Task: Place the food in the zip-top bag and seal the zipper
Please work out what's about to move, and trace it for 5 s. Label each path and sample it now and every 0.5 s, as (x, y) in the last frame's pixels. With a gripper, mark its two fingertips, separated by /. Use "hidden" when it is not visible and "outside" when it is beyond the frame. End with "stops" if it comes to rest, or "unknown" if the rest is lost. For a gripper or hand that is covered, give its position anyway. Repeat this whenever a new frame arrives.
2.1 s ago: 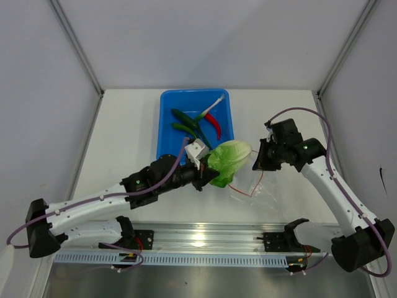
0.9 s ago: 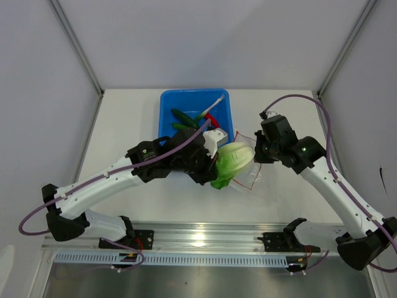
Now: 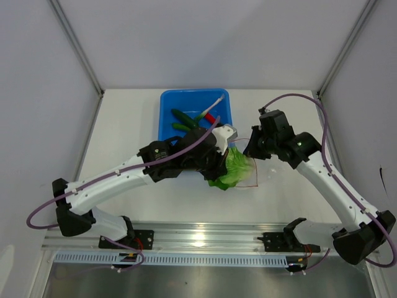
green leafy cabbage: (233, 168) (233, 167) (234, 165) (238, 169) (237, 172) (239, 173) (247, 180) (248, 197) (246, 210) (241, 211) (237, 214)
clear zip-top bag with orange zipper: (256, 168) (256, 171) (257, 175) (259, 174) (258, 175) (259, 173) (260, 170) (267, 194) (272, 210) (274, 209) (279, 210)
robot's left gripper: (226, 171)/(226, 171) (223, 167)/(223, 167) (216, 163)/(216, 163) (238, 177)/(238, 177) (221, 158)/(221, 158) (233, 171)/(234, 172) (235, 174)/(237, 177) (238, 188)/(238, 188) (234, 195)/(237, 200) (223, 183)/(232, 195) (222, 192)/(232, 206)
robot's right gripper: (244, 153)/(244, 153) (239, 148)/(239, 148) (240, 158)/(240, 158) (239, 161)/(239, 161) (237, 158)/(237, 158) (236, 159)/(236, 159) (234, 161)/(234, 161) (247, 182)/(247, 182) (249, 197)/(249, 197) (248, 197)/(248, 197) (248, 192)/(256, 195)

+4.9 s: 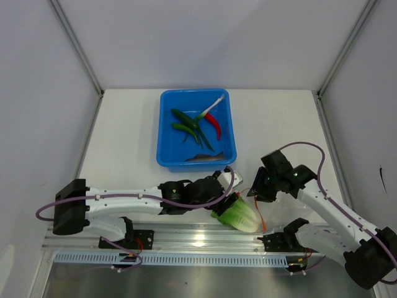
green leafy cabbage: (238, 215) (237, 212) (237, 211) (236, 211) (237, 212) (238, 213) (239, 213) (237, 203) (228, 186) (226, 185) (233, 182)
clear zip-top bag with orange zipper: (279, 210) (280, 208) (280, 207) (280, 207) (279, 207) (279, 207) (276, 206) (267, 199) (256, 187) (253, 181) (253, 174)
robot's left gripper: (224, 190)/(233, 204) (216, 188)/(227, 201) (209, 185)/(220, 197) (205, 187)/(217, 199) (206, 190)/(219, 204) (214, 199)/(224, 216) (229, 208)/(233, 221) (223, 199)/(223, 199) (217, 186)/(217, 186) (211, 187)/(211, 187) (234, 182)/(234, 182)
robot's right gripper: (248, 195)/(255, 198) (251, 195)/(260, 196) (252, 202)/(260, 201) (249, 197)/(251, 197) (251, 193)/(251, 193) (247, 192)/(247, 192) (246, 192)/(246, 192) (245, 184)/(245, 184) (241, 169)/(241, 169) (237, 159)/(237, 159) (230, 159)/(230, 159)

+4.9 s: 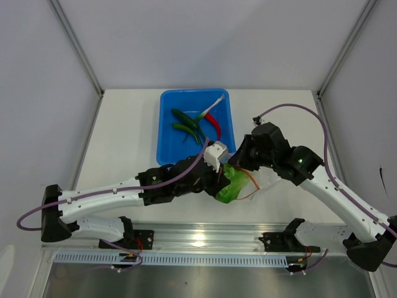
green leafy cabbage: (232, 183) (237, 178) (236, 174) (235, 174) (235, 173) (240, 176) (245, 181) (244, 180) (241, 178) (241, 180) (242, 183)
clear zip-top bag with orange zipper: (253, 176) (253, 165) (250, 158) (250, 156) (258, 161) (269, 173) (273, 178) (272, 176) (268, 174) (260, 171) (251, 167)
robot's left gripper: (230, 180)/(230, 180) (236, 180)/(236, 180) (218, 167)/(238, 180) (183, 168)/(201, 178) (192, 184)/(207, 194) (196, 188)/(210, 199) (200, 191)/(214, 201) (201, 189)/(213, 194) (204, 181)/(210, 182) (217, 179)/(225, 180) (221, 172)/(228, 173)
robot's right gripper: (229, 161)/(229, 161) (229, 158)/(229, 158) (234, 162)/(234, 162) (237, 158)/(237, 158) (247, 153)/(247, 153) (261, 137)/(261, 137) (257, 152)/(257, 152) (254, 152)/(254, 152) (252, 148)/(252, 148) (249, 148)/(249, 148) (246, 150)/(246, 150)

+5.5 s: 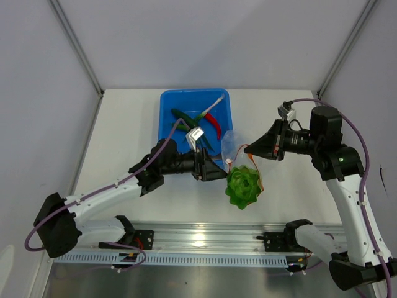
green leafy cabbage: (244, 186) (246, 186) (244, 185) (243, 183) (241, 180) (238, 177) (241, 179) (245, 180) (251, 182) (259, 184) (258, 186)
clear zip-top bag with orange zipper: (242, 164) (237, 162) (238, 160) (242, 155) (243, 153) (251, 156) (245, 166) (243, 175) (252, 178) (260, 179) (260, 179)
robot's left gripper: (222, 172)/(228, 175) (222, 174)/(228, 178) (218, 175)/(227, 180) (217, 176)/(227, 181) (220, 177)/(232, 183) (222, 173)/(229, 175) (229, 172)/(229, 172) (230, 172)/(230, 172) (237, 172)/(237, 172) (248, 172)/(248, 172) (249, 171)/(249, 171)
robot's right gripper: (245, 150)/(245, 150) (243, 150)/(243, 150) (242, 150)/(242, 150) (242, 149)/(242, 149) (239, 150)/(239, 150) (233, 152)/(233, 152) (235, 155)/(235, 155) (260, 164)/(260, 164) (276, 152)/(276, 152) (284, 141)/(284, 141) (280, 158)/(280, 158)

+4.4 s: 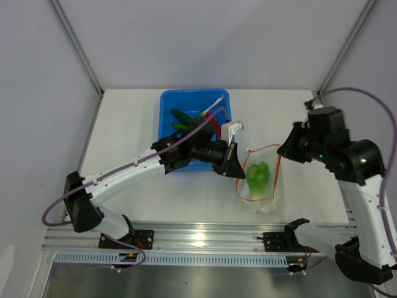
green leafy cabbage: (259, 184) (257, 188) (262, 163) (260, 164) (258, 164) (255, 164) stops
clear zip-top bag with orange zipper: (260, 179) (259, 181) (264, 155) (256, 155) (251, 156) (250, 158) (251, 158) stops
robot's left gripper: (245, 177)/(245, 177) (250, 174)/(250, 174) (251, 142)/(251, 142) (227, 142)/(243, 146) (196, 86)/(217, 84) (187, 98)/(205, 91) (187, 114)/(203, 106) (188, 122)/(202, 113) (189, 130)/(201, 121) (187, 131)/(195, 125) (186, 129)/(192, 124)
robot's right gripper: (279, 151)/(279, 151) (281, 160)/(281, 160) (290, 136)/(290, 136) (272, 140)/(272, 140) (261, 138)/(261, 138) (254, 138)/(254, 138) (252, 142)/(252, 142) (252, 145)/(252, 145) stops

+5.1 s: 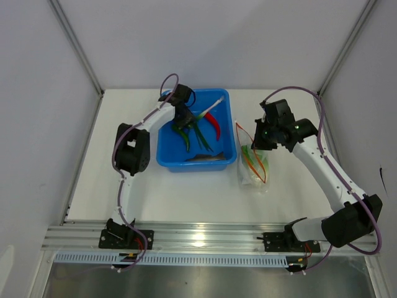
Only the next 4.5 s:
green leafy cabbage: (255, 166) (255, 166) (254, 165) (253, 165) (252, 167) (252, 168) (251, 169) (251, 170) (251, 173) (249, 174)
clear zip-top bag with orange zipper: (253, 160) (253, 160) (251, 160) (249, 161) (248, 161) (249, 162) (247, 162) (245, 163) (243, 166) (241, 165)
dark green cucumber: (182, 119) (194, 114) (219, 133) (230, 151) (235, 163) (236, 153) (234, 147) (235, 154) (239, 165) (241, 163)
robot's left gripper: (185, 127)/(191, 123) (195, 123)/(202, 120) (225, 152)/(230, 152) (227, 173)/(232, 171) (234, 178)/(240, 174) (237, 166)/(243, 162) (232, 160)/(238, 155) (228, 160)/(244, 152) (219, 159)/(238, 153) (188, 117)/(207, 108)
robot's right gripper: (252, 147)/(252, 147) (252, 147)/(252, 147) (253, 138)/(253, 138) (249, 139)/(249, 139) (249, 140)/(249, 140) (245, 147)/(245, 147) (245, 147)/(245, 147) (244, 147)/(244, 147) (246, 145)/(246, 145) (254, 144)/(254, 144)

